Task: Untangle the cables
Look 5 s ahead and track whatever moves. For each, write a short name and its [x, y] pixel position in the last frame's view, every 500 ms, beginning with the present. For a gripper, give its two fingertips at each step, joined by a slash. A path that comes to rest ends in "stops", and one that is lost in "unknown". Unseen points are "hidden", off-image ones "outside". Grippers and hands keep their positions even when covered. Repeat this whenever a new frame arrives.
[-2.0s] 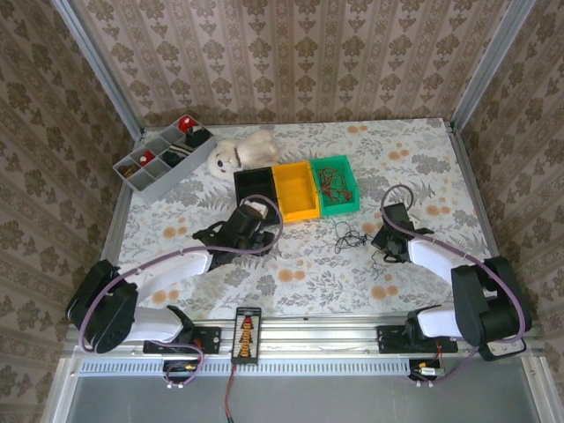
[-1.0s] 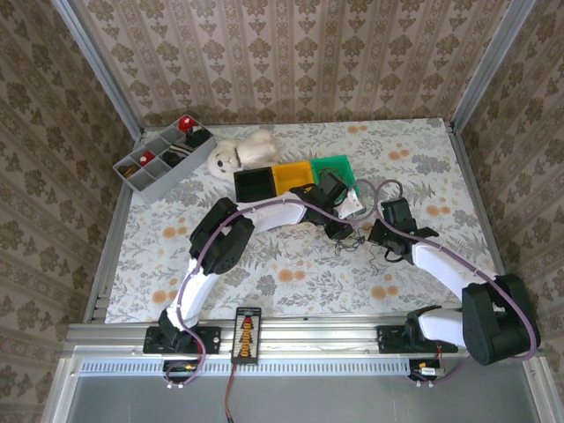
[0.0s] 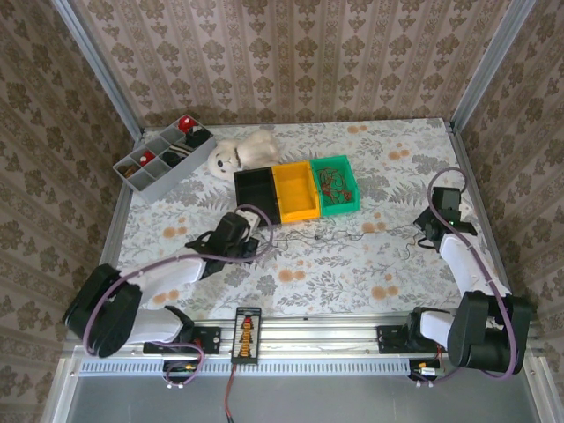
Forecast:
thin black cable: [375, 235] [384, 216] [393, 196] [386, 175] [321, 155] [306, 164] [300, 179] [299, 196] stops
thin black cable: [286, 238] [266, 239] [245, 240] [229, 241] [229, 241] [229, 241] [229, 241] [238, 243] [253, 251] [261, 263] [264, 268]
thin white cable: [273, 242] [257, 242] [241, 242] [228, 242] [228, 242] [228, 242] [228, 242] [236, 245] [251, 252] [257, 261] [260, 264]
thin white cable: [273, 242] [257, 242] [241, 242] [228, 242] [228, 242] [228, 242] [228, 242] [236, 245] [251, 252] [257, 261] [260, 264]
robot's left gripper: [252, 241]/[252, 241] [211, 240]/[211, 240] [186, 253]/[186, 252] [214, 230]/[214, 230] [211, 231]/[211, 231] [208, 234]/[208, 234] [209, 233]/[209, 233] [225, 229]/[225, 229] [265, 238]/[269, 240] [225, 220]/[249, 219] [232, 248]/[255, 250]
robot's right gripper: [433, 224]/[433, 224] [455, 224]/[456, 225] [472, 222]/[472, 223] [389, 143]/[391, 144] [317, 126]/[319, 126] [305, 130]/[307, 130] [298, 142]/[301, 142] [291, 173]/[304, 173] [280, 206]/[291, 201] [280, 228]/[292, 219] [284, 269]/[294, 252]

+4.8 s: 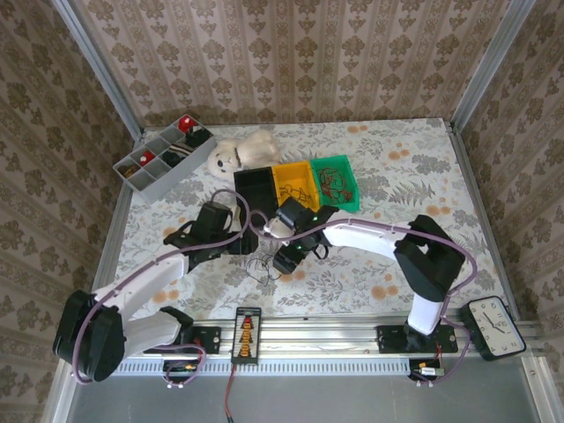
thin black cable: [264, 268] [264, 268] [264, 264] [318, 250] [372, 236] [375, 180] [323, 158] [296, 168] [294, 179] [294, 186] [296, 186]
thin white cable: [260, 264] [260, 264] [260, 262] [243, 257] [227, 251] [219, 249] [218, 249] [218, 249] [218, 249] [218, 248] [224, 219]
thin white cable: [260, 264] [260, 264] [260, 262] [238, 257] [216, 253] [207, 251] [207, 251] [207, 251] [207, 251] [207, 251] [202, 247]
robot's left gripper: [229, 238]/[253, 239] [233, 248]/[254, 250] [238, 246]/[247, 247] [242, 244]/[242, 244] [205, 245]/[205, 245] [205, 239]/[206, 239] [202, 240]/[203, 240] [202, 240]/[202, 240] [202, 240]/[202, 240] [202, 240]/[202, 240] [210, 194]/[210, 194]
robot's right gripper: [280, 265]/[292, 248] [284, 270]/[294, 253] [290, 254]/[291, 254] [358, 223]/[358, 223] [414, 220]/[414, 220] [386, 161]/[386, 161] [328, 118]/[329, 118] [300, 146]/[301, 146] [292, 171]/[293, 171] [288, 174]/[300, 177] [310, 162]/[324, 165]

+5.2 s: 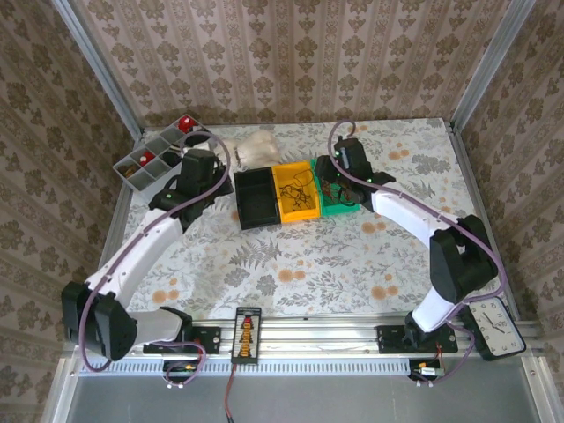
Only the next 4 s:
thin white cable: [227, 199] [237, 199] [246, 199] [256, 199] stops
thin white cable: [199, 244] [199, 244] [199, 244] [199, 244] [214, 219] [231, 198] [256, 197] [253, 192] [253, 191]
robot's left gripper: [221, 176]/[222, 176] [251, 185]/[256, 185] [198, 200]/[221, 189] [179, 249]/[198, 235] [192, 217]/[192, 217] [229, 183]/[229, 183] [222, 185]/[249, 179] [134, 223]/[165, 207] [145, 216]/[175, 207]
robot's right gripper: [322, 163]/[337, 166] [336, 163]/[351, 167] [336, 163]/[351, 167] [335, 165]/[349, 169] [338, 169]/[353, 173] [350, 165]/[364, 169] [362, 169]/[378, 174] [393, 191]/[422, 198] [380, 196]/[411, 198]

